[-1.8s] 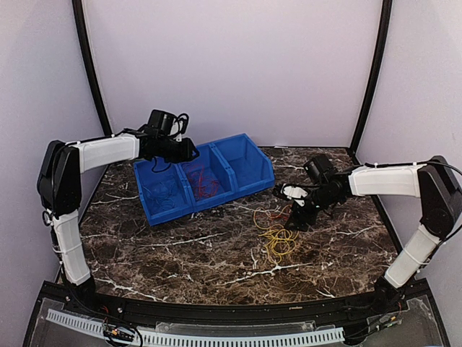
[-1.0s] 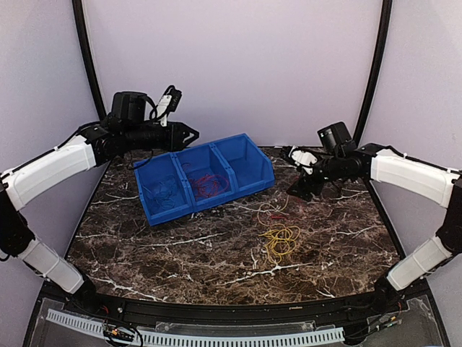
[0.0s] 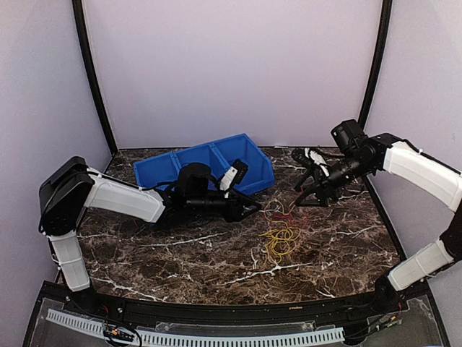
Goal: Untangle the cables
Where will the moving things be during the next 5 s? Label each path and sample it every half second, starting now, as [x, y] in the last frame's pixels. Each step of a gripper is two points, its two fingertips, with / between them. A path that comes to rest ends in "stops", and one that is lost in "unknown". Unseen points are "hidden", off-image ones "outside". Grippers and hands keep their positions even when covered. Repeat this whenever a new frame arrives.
red cable: [289, 215] [291, 211] [294, 196] [292, 155] [292, 144] [289, 159] [285, 173] [277, 180] [268, 194] [237, 214] [219, 190]
yellow cable: [278, 226] [279, 228] [280, 230] [283, 229] [284, 228] [282, 230] [279, 231] [278, 232] [277, 233] [272, 238] [270, 237]
robot's left gripper: [255, 202]/[260, 207] [279, 194]/[284, 199] [300, 199]/[303, 202] [286, 226]/[289, 228] [272, 234]/[276, 236] [258, 210]/[265, 215] [273, 178]/[281, 184] [282, 182]/[285, 183] [265, 187]/[265, 187] [225, 193]/[225, 193] [199, 169]/[200, 169]
robot's right gripper: [296, 204]/[296, 190] [295, 191]/[295, 190] [291, 159]/[291, 159] [303, 87]/[303, 87] [308, 53]/[308, 53] [293, 133]/[293, 132] [284, 126]/[284, 125] [284, 126]/[284, 126] [282, 177]/[285, 161] [261, 235]/[265, 217] [261, 239]/[261, 238]

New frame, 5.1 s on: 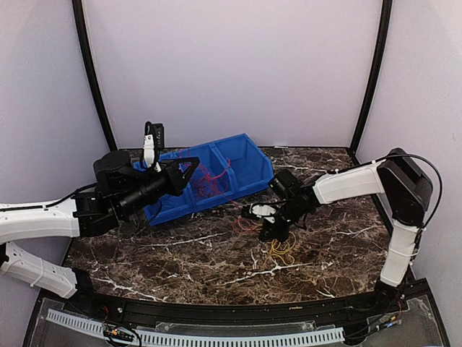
red cable: [217, 185] [165, 128] [149, 110] [75, 82] [84, 83] [142, 99] [173, 118] [194, 138] [196, 162] [202, 176] [203, 181]
yellow cable: [270, 237] [259, 224] [248, 213] [251, 209] [269, 225] [269, 222] stops
yellow cable: [282, 248] [282, 248] [282, 247] [284, 245] [284, 241] stops
robot's left gripper: [197, 160]/[197, 160] [136, 57]/[136, 57] [127, 42]/[128, 42] outside [86, 12]/[87, 12] [165, 60]/[166, 60] [182, 80]/[183, 80] [195, 91]/[195, 91] [196, 128]/[196, 128] [202, 155]/[202, 155] [200, 162]/[205, 161]
robot's right gripper: [261, 238]/[261, 238] [261, 238]/[261, 237] [263, 237]/[263, 236] [265, 234]/[265, 233] [266, 239]/[268, 227] [278, 197]/[283, 173] [300, 209]/[311, 191] [300, 208]/[309, 190] [298, 213]/[307, 196] [298, 216]/[305, 199] [297, 217]/[304, 201]

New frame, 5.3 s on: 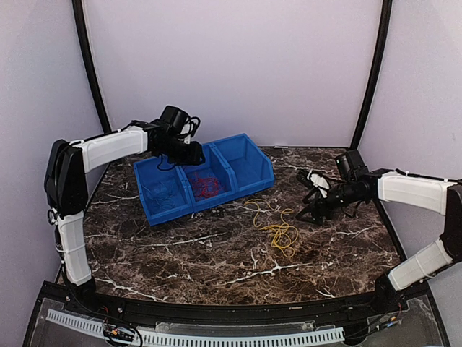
yellow cable: [270, 220] [270, 220] [270, 220] [270, 216] [266, 202] [271, 172] [291, 135] [318, 132] [301, 151] [300, 146] [304, 62]
yellow cable: [284, 238] [284, 238] [283, 238] [279, 233] [261, 226] [262, 224] [271, 211] [315, 232] [303, 239] [297, 237] [299, 233]
robot's left gripper: [193, 161]/[204, 161] [175, 151]/[187, 150] [179, 172]/[191, 173] [220, 189]/[231, 194] [261, 194]/[273, 203] [269, 207]/[279, 213] [258, 223]/[267, 228] [246, 225]/[256, 232] [272, 194]/[285, 205] [292, 196]/[302, 203] [298, 217]/[303, 222]
robot's right gripper: [297, 217]/[304, 201] [298, 215]/[304, 202] [289, 212]/[292, 203] [285, 211]/[285, 211] [275, 174]/[275, 173] [276, 146]/[276, 145] [314, 72]/[314, 71] [327, 76]/[327, 75] [312, 99]/[312, 98] [311, 95]/[311, 94] [344, 20]/[344, 20]

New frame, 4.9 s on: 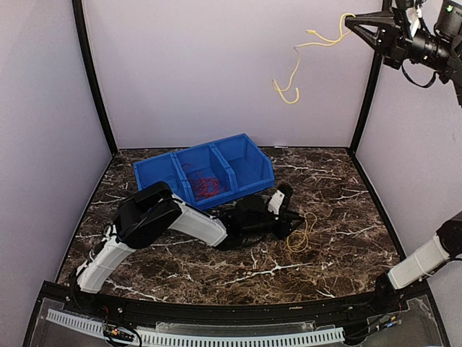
yellow cable: [306, 58] [288, 88] [271, 119] [255, 124] [245, 152] [241, 170] stops
yellow cable: [300, 233] [295, 234] [290, 235] [289, 236] [289, 236] [289, 236] [289, 236] [290, 236] [291, 236] [290, 233] [285, 212]
robot's left gripper: [298, 216]/[304, 221] [275, 223]/[285, 231] [243, 220]/[254, 227] [217, 211]/[229, 216] [205, 213]/[218, 218] [204, 215]/[218, 220] [215, 217]/[231, 223] [223, 220]/[238, 227] [258, 220]/[272, 229] [275, 225]/[282, 231] [263, 228]/[263, 228]
robot's right gripper: [345, 22]/[345, 21] [314, 61]/[314, 61] [292, 82]/[292, 82] [267, 93]/[267, 93] [255, 119]/[256, 118] [255, 151]/[259, 146] [287, 207]/[290, 197] [290, 224]/[294, 216] [290, 221]/[290, 221] [288, 219]/[288, 219] [297, 188]/[297, 188]

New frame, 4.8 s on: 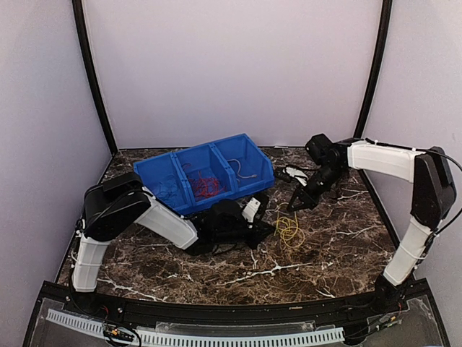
yellow cable: [289, 230] [292, 200] [307, 190] [286, 217] [280, 237] [285, 240] [284, 237] [284, 237] [280, 239] [280, 233] [278, 223]
robot's left gripper: [274, 229]/[274, 230] [257, 210]/[257, 210] [243, 235]/[244, 235] [235, 231]/[240, 234] [239, 228]/[249, 233] [250, 231]/[261, 234] [266, 232]/[267, 232] [256, 237]/[256, 237] [255, 237]/[255, 237] [253, 238]/[253, 238] [223, 230]/[224, 230]
robot's right gripper: [289, 209]/[289, 209] [300, 176]/[301, 176] [300, 183]/[300, 183] [284, 201]/[284, 200] [292, 224]/[292, 224] [295, 230]/[295, 230] [294, 229]/[295, 224] [285, 223]/[286, 216] [293, 250]/[293, 240] [290, 249]/[290, 245] [317, 217]/[317, 217]

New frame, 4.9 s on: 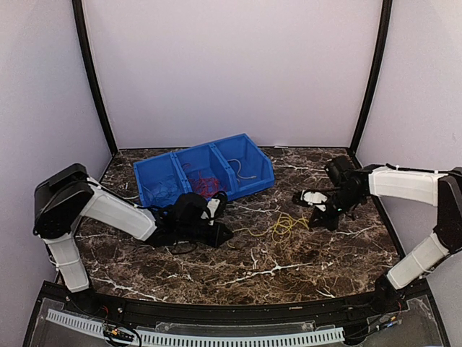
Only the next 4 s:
yellow cable: [280, 226] [264, 203] [249, 171] [240, 148] [233, 153] [240, 161] [247, 162] [245, 165] [244, 169]
robot's left gripper: [231, 234]/[231, 234] [162, 200]/[163, 200] [127, 170]/[128, 170] [170, 125]/[171, 125] [207, 115]/[208, 115] [232, 122]/[232, 122] [234, 124]/[235, 124] [226, 139]/[240, 139] [180, 124]/[206, 123]
robot's right gripper: [310, 225]/[310, 225] [338, 193]/[338, 192] [334, 172]/[334, 172] [281, 131]/[281, 130] [253, 161]/[257, 157] [288, 155]/[294, 148] [304, 172]/[312, 163] [312, 167]/[329, 152] [317, 137]/[340, 128]

